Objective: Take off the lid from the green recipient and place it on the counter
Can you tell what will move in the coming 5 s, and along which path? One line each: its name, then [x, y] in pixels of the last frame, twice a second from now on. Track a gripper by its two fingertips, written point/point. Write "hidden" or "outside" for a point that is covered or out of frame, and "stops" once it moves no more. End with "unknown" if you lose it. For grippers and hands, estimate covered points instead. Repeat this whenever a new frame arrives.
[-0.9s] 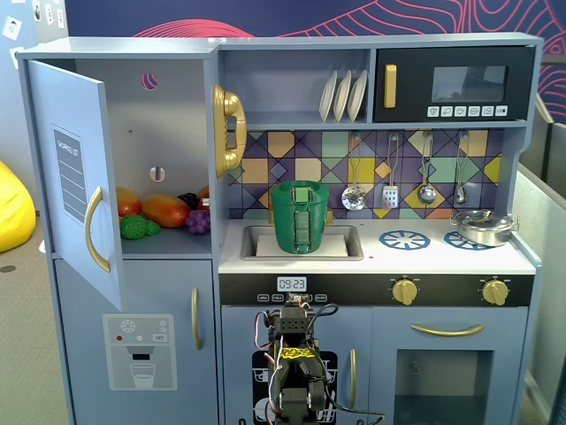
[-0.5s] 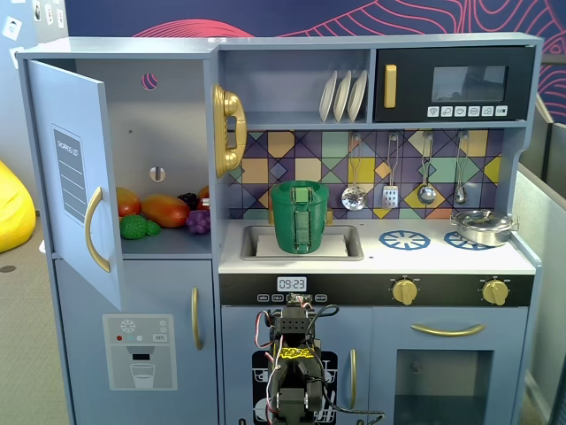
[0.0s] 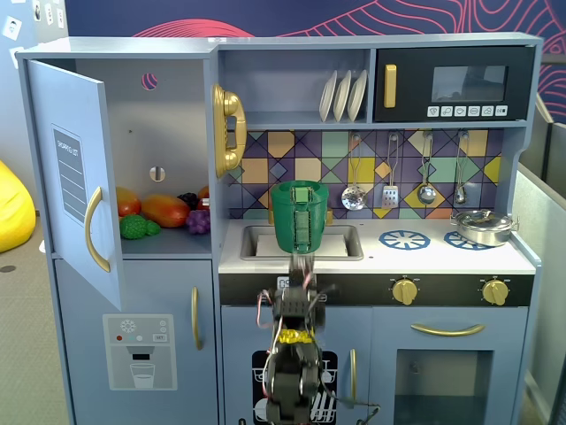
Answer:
green plastic lid: [300, 192] [300, 192] [300, 192] [300, 192] [300, 192] [300, 192] [314, 182] [362, 195] [397, 222] [400, 245] [400, 245]
black robot gripper: [297, 287]/[310, 287] [284, 217]/[309, 217] [287, 206]/[313, 206] [289, 198]/[315, 198] [292, 192]/[313, 192] [291, 191]/[309, 191] [302, 182]/[319, 182] [347, 197]/[363, 198] [379, 224]/[395, 226] [374, 238]/[392, 240] [356, 220]/[378, 222]

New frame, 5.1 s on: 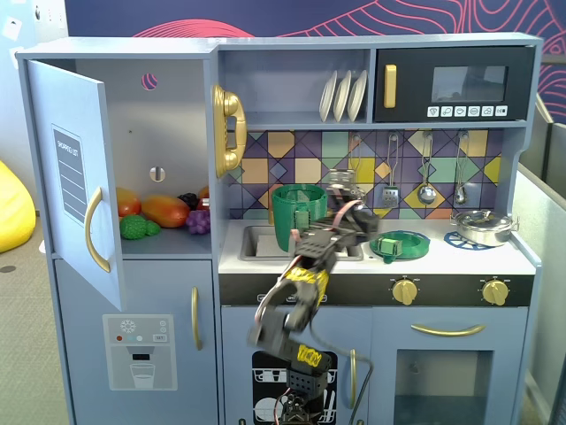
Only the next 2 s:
black robot gripper: [352, 217]/[375, 219] [306, 277]/[323, 277] [296, 316]/[305, 316] [295, 324]/[302, 324] [294, 324]/[302, 324]

